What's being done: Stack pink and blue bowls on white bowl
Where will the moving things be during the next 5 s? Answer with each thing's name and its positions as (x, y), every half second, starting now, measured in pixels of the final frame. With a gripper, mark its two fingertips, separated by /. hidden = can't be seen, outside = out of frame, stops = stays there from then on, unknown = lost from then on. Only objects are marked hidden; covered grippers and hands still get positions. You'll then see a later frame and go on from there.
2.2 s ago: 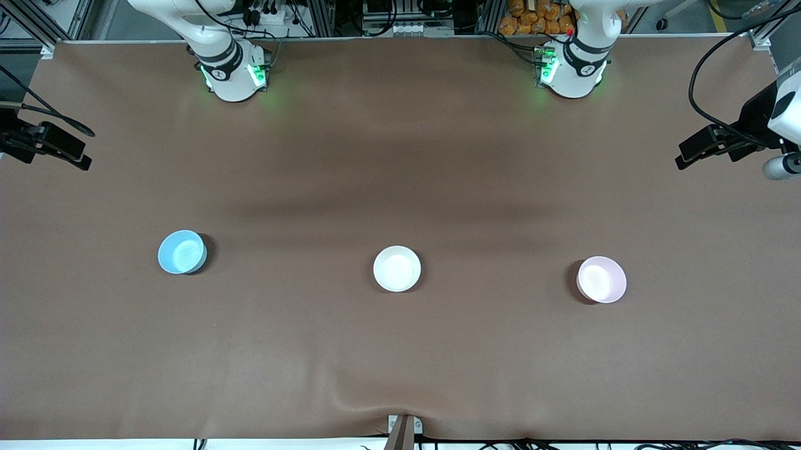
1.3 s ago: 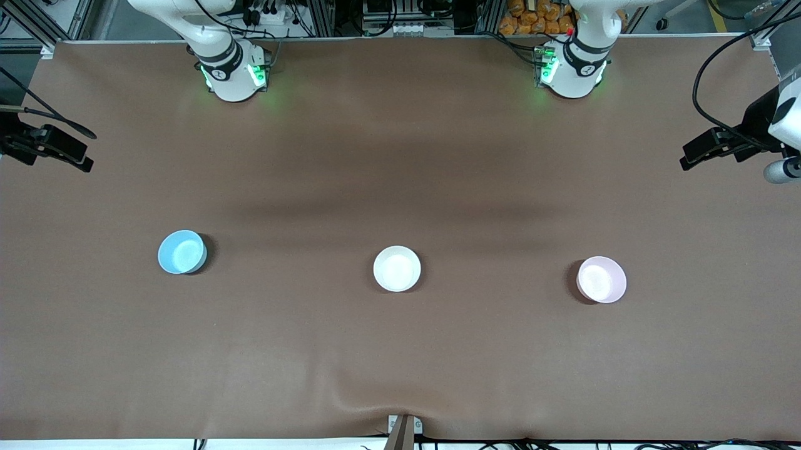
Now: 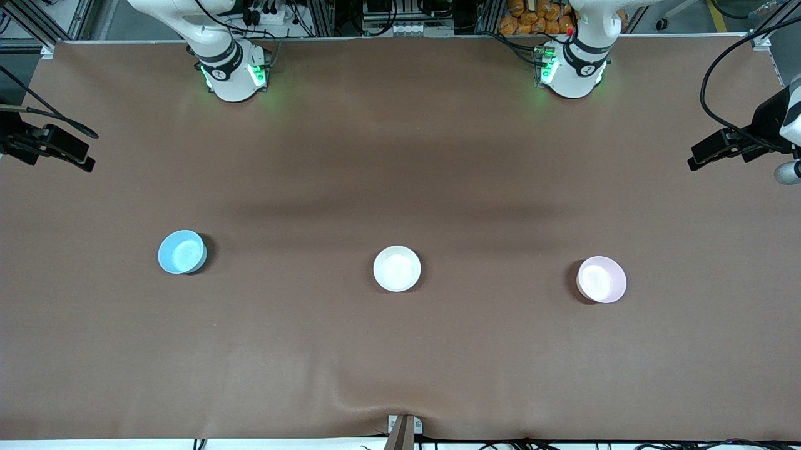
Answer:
robot's left gripper: (692, 167)/(741, 158) (692, 167)/(741, 158) (693, 172)/(741, 163) (692, 178)/(739, 169) (697, 176)/(746, 169) (698, 177)/(747, 170) (653, 241)/(693, 236) (619, 273)/(652, 268) (616, 278)/(643, 272) (622, 276)/(626, 275) (625, 280)/(626, 280)

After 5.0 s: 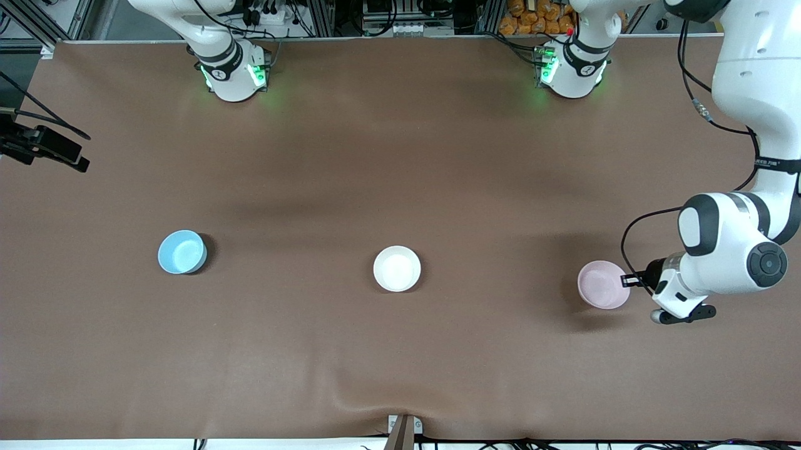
pink bowl: (603, 285) (556, 279) (477, 270) (426, 268) (405, 269) (398, 269) stops
robot's left gripper: (624, 281)/(625, 280) (578, 279)/(579, 279) (500, 265)/(501, 265) (443, 256)/(444, 255) (418, 256)/(419, 256) (417, 257)/(417, 256) (408, 255)/(415, 250) (440, 265)/(467, 244) (585, 262)/(622, 238) (639, 224)/(683, 205) (653, 210)/(701, 198)
robot's right gripper: (35, 160)/(85, 167) (33, 160)/(84, 167) (32, 160)/(82, 167) (29, 160)/(79, 168) (29, 160)/(78, 168) (29, 160)/(78, 168) (28, 161)/(77, 169) (32, 166)/(81, 175) (64, 211)/(105, 217) (110, 244)/(144, 248) (140, 245)/(168, 247)

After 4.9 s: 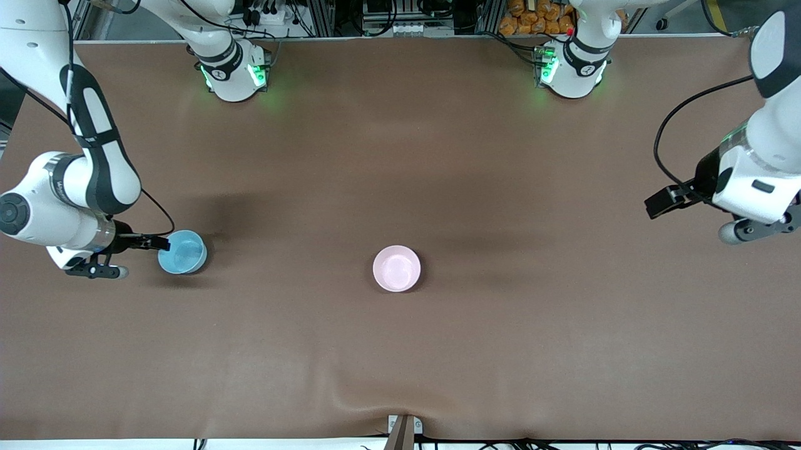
blue bowl: (183, 252) (183, 252) (183, 252) (184, 252) (193, 255) (225, 261) (300, 265) (366, 271) (389, 270) (396, 268) (396, 268)
robot's left gripper: (652, 214)/(700, 199) (660, 203)/(709, 191) (667, 200)/(717, 189) (661, 199)/(710, 188) stops
robot's right gripper: (135, 245)/(166, 247) (146, 248)/(166, 248) (158, 250)/(165, 250) (161, 251)/(166, 251) (168, 250)/(169, 250) (209, 256)/(210, 256) (280, 254)/(280, 254) (351, 254)/(352, 255) (375, 256)/(376, 256) (383, 250)/(383, 251) (382, 256)/(382, 256)

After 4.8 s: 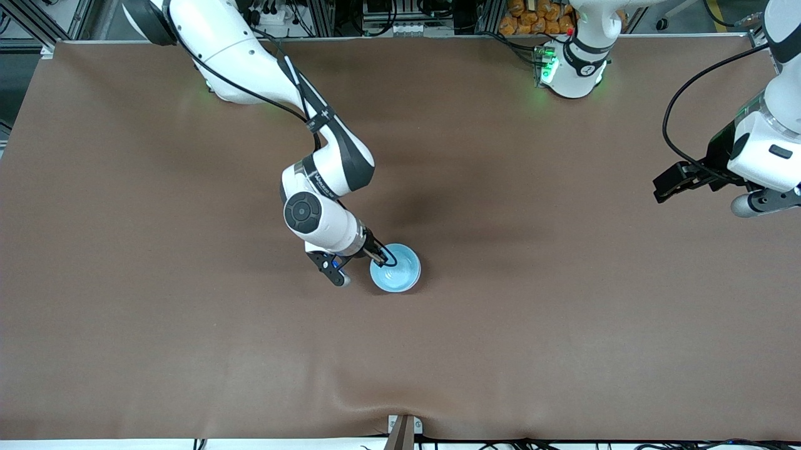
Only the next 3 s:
robot's right gripper: (380, 253)/(380, 253) (380, 256)/(384, 259) (348, 237)/(370, 259) (224, 248)/(254, 270) (93, 194)/(135, 206) (79, 151)/(125, 162) (89, 149)/(136, 157)

